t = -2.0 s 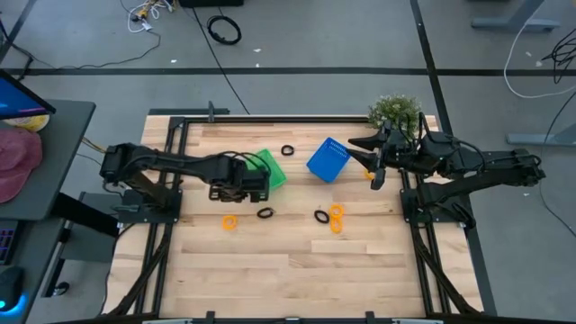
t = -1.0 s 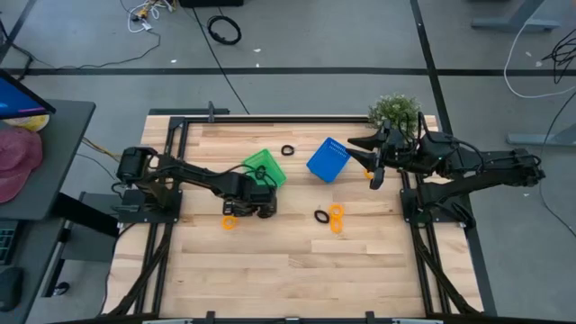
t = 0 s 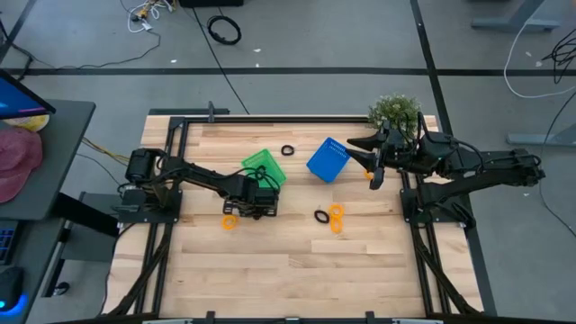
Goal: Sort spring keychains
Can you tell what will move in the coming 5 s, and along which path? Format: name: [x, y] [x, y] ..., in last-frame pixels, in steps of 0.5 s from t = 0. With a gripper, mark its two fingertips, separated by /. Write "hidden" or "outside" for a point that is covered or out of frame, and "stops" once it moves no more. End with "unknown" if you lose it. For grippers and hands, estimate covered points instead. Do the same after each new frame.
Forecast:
black spring ring: hidden hidden [300, 171] [310, 160] [279, 159] [252, 123] [254, 111] hidden hidden hidden hidden
robot's left gripper: [256, 215]/[256, 215] [269, 201]/[270, 202] [293, 170]/[293, 170] [319, 170]/[319, 171] [285, 169]/[285, 169] [240, 121]/[241, 121] [251, 109]/[252, 109] [259, 152]/[259, 153] [265, 174]/[265, 174] [264, 178]/[265, 178] [262, 176]/[268, 178]

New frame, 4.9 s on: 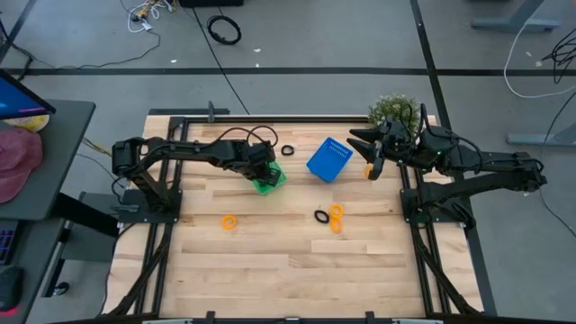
robot's left gripper: [262, 175]/[267, 177] [274, 164]/[281, 169] [306, 141]/[308, 145] [308, 149]/[308, 149] [282, 145]/[283, 146] [260, 153]/[260, 154] [258, 159]/[258, 160] [258, 159]/[258, 160] [258, 150]/[259, 151] stops
robot's right gripper: [347, 139]/[349, 131] [349, 138]/[351, 130] [366, 140]/[369, 132] [372, 138]/[377, 131] [379, 155]/[386, 150] [369, 165]/[376, 161] [368, 179]/[376, 175] [363, 180]/[372, 174] [364, 180]/[373, 175] [367, 179]/[370, 177] [369, 174]/[369, 174]

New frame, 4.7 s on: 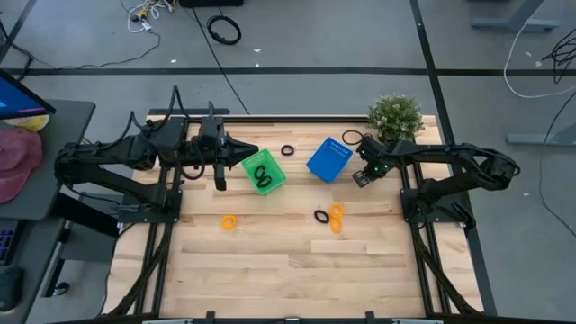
orange spring ring: hidden hidden hidden [346, 193] [289, 167] [286, 139] [314, 95] [331, 69] hidden hidden hidden
robot's right gripper: [368, 178]/[369, 178] [368, 170]/[368, 170] [380, 199]/[380, 199] [337, 211]/[337, 211] [288, 172]/[288, 172] [258, 163]/[258, 163] [308, 94]/[308, 94] [339, 53]/[339, 53] [340, 86]/[340, 86] [323, 127]/[323, 127] [322, 155]/[322, 155]

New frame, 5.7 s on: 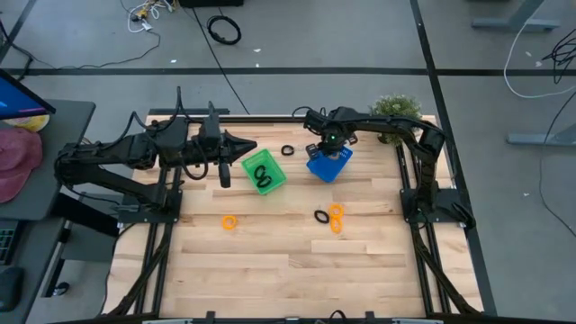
robot's right gripper: [326, 154]/[330, 153] [325, 152]/[334, 148] [336, 166]/[342, 161] [364, 199]/[365, 192] [349, 200]/[349, 196] [340, 213]/[338, 202] [340, 219]/[336, 208] [344, 217]/[339, 207] [343, 219]/[337, 210] [344, 219]/[342, 215] [337, 211]/[337, 211]

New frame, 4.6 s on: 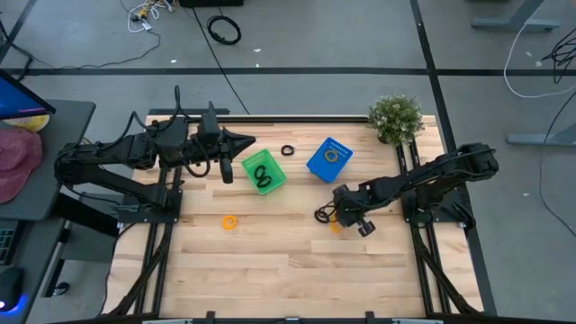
orange spring ring: hidden hidden [333, 187] hidden hidden hidden hidden hidden hidden hidden [321, 169]
robot's right gripper: [343, 217]/[342, 216] [334, 208]/[333, 208] [340, 199]/[340, 199] [320, 191]/[320, 191] [337, 113]/[337, 113] [331, 112]/[331, 112] [331, 135]/[331, 135] [327, 162]/[327, 162] [324, 166]/[324, 166] [321, 167]/[324, 165] [316, 165]/[322, 160]

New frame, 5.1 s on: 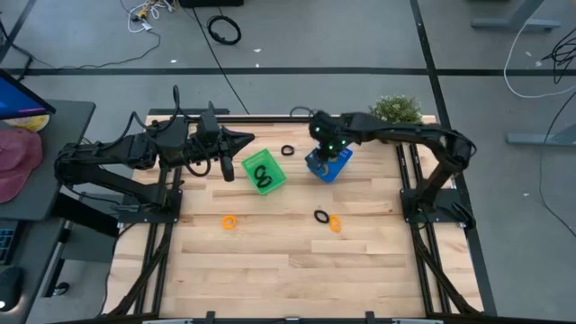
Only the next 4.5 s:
robot's right gripper: [314, 160]/[319, 156] [317, 136]/[317, 136] [314, 179]/[314, 179] [338, 207]/[337, 205] [344, 224]/[335, 211] [340, 233]/[332, 223] [340, 236]/[332, 226] [343, 236]/[336, 227] [338, 230]/[338, 229] [335, 226]/[335, 226]

